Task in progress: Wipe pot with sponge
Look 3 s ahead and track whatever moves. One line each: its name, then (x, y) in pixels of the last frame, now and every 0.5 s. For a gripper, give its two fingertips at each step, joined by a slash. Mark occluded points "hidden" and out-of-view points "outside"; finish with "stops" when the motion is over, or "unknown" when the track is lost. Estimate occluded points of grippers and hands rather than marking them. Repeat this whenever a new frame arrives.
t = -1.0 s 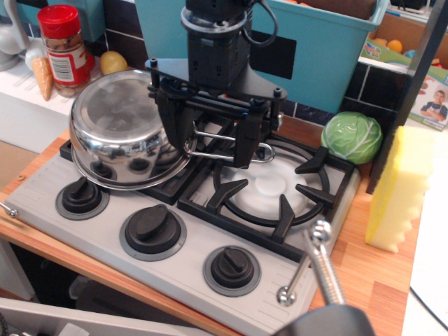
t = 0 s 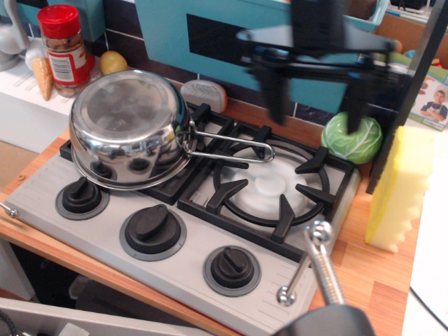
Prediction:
yellow sponge: (400, 188) (401, 188) (402, 188) (406, 192) (406, 204) (316, 146) (189, 71)
black robot gripper: (279, 125)/(352, 133) (349, 142)/(413, 150) (391, 167)/(447, 175) (390, 186)/(446, 194) (389, 200)/(433, 204) (301, 128)/(331, 137) (176, 42)/(184, 57)

